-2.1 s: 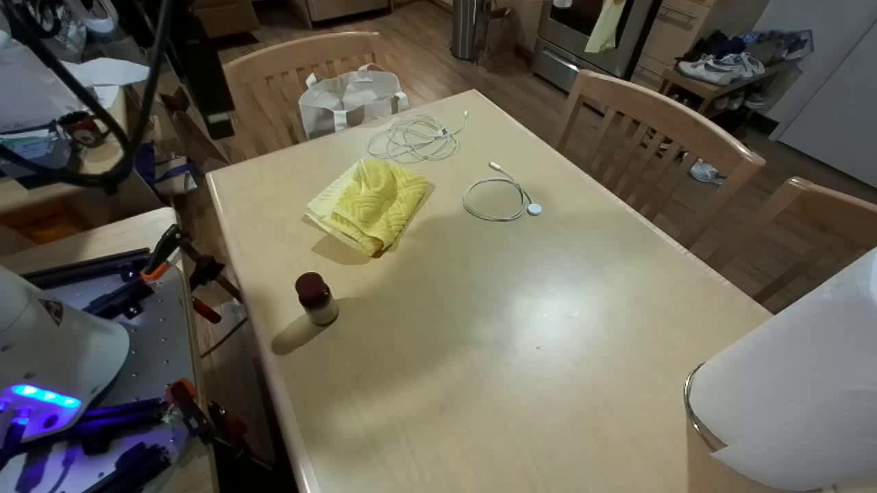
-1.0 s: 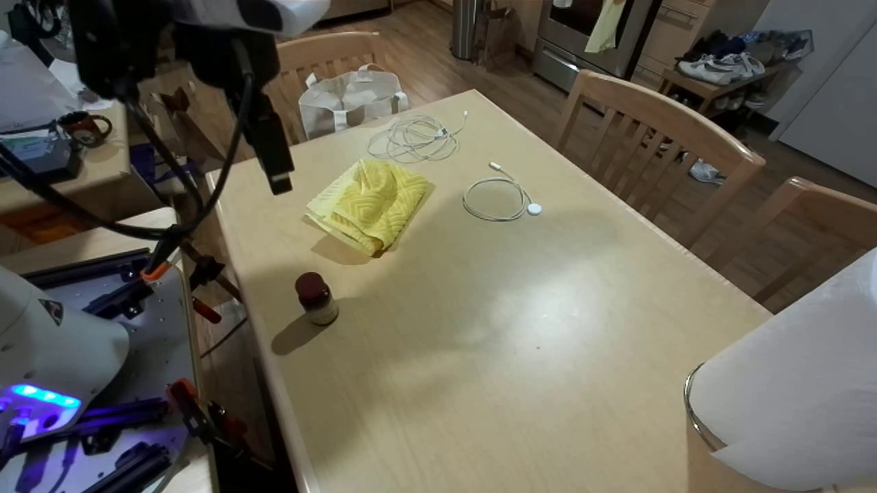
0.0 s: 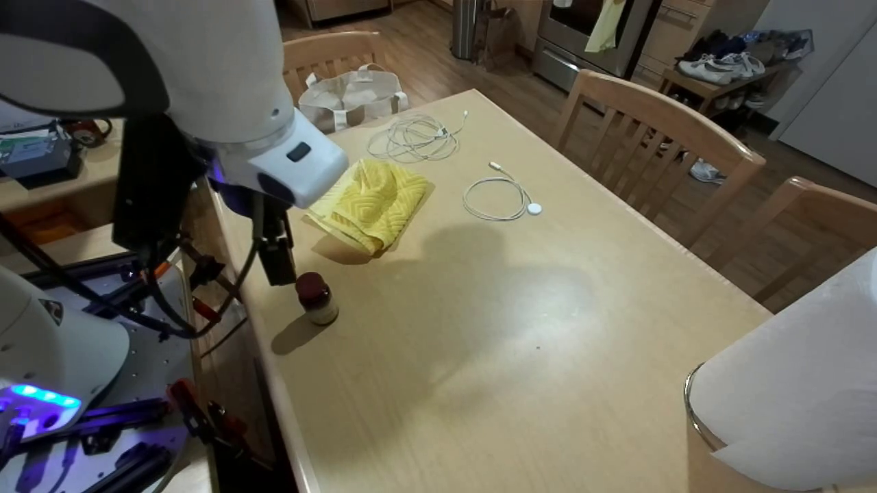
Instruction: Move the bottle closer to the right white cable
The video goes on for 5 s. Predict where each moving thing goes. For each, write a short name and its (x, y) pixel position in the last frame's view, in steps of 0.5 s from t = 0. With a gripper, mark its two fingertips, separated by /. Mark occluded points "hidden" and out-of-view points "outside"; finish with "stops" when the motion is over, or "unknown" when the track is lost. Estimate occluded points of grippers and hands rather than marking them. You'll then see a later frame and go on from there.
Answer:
small bottle with dark red cap: (317, 299) (317, 299) (317, 299) (317, 299) (317, 299) (317, 299) (317, 299) (317, 299) (319, 299) (336, 298) (334, 297)
gripper: (287, 281)/(279, 227) (316, 294)/(301, 246) (326, 305)/(305, 262) (322, 314)/(302, 271) (301, 313)/(282, 268) (296, 308)/(274, 267) (300, 309)/(276, 268) (314, 308)/(289, 270) (309, 315)/(295, 289) (304, 314)/(299, 305) (307, 321)/(295, 297)

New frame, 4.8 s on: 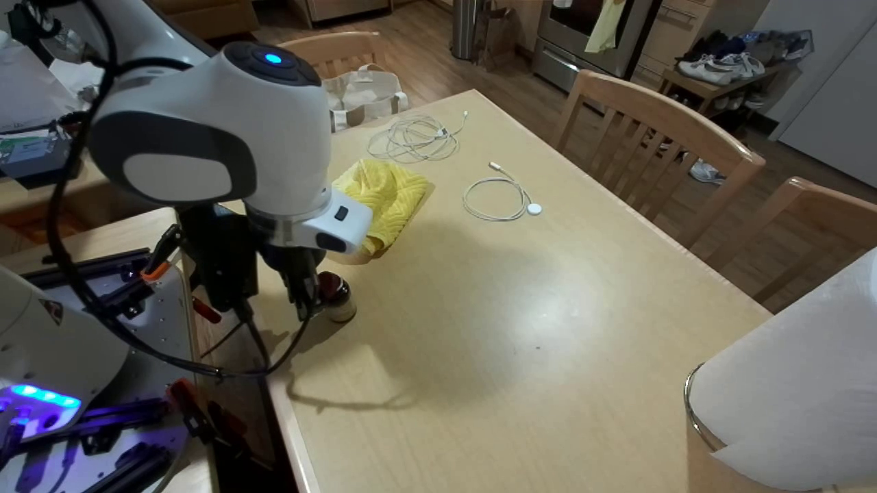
small bottle with dark red cap: (334, 297) (334, 297) (334, 297) (336, 296) (337, 294) (337, 294) (339, 294) (342, 294) (346, 295) (358, 275) (374, 247)
gripper: (305, 318)/(297, 302) (311, 324)/(292, 288) (320, 309)/(298, 268) (328, 301)/(305, 262) (333, 307)/(310, 267) (337, 305)/(315, 266) (345, 320)/(324, 283) (344, 315)/(332, 293) (345, 317)/(333, 294) (351, 330)/(339, 306) (369, 299)/(355, 279)

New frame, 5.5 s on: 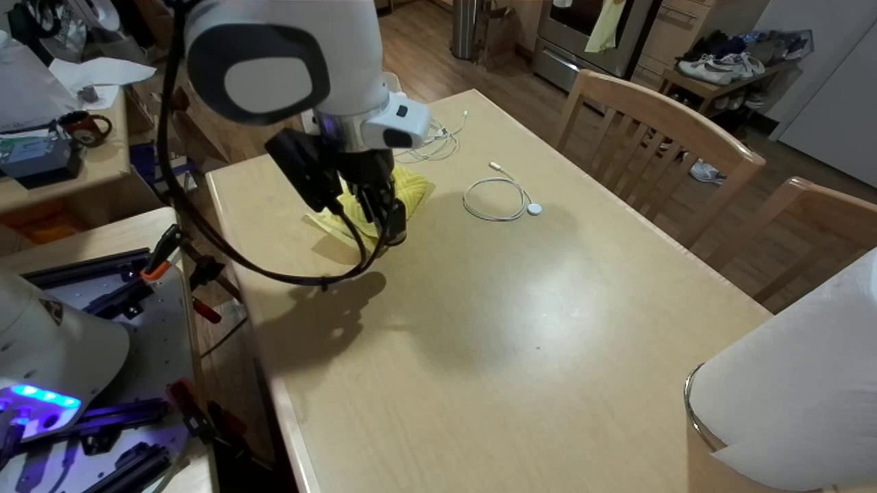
small bottle with dark red cap: (389, 220) (395, 213) (394, 211) (383, 216) (401, 179) (404, 169) (440, 155) (462, 189) (479, 219) stops
gripper: (389, 241)/(374, 223) (398, 223)/(383, 207) (399, 224)/(385, 208) (382, 239)/(367, 221) (403, 196)/(385, 182) (404, 187)/(385, 175) (440, 169)/(421, 159) (470, 198)/(453, 188) (480, 229)/(466, 215) (486, 236)/(468, 214) (489, 232)/(465, 205)

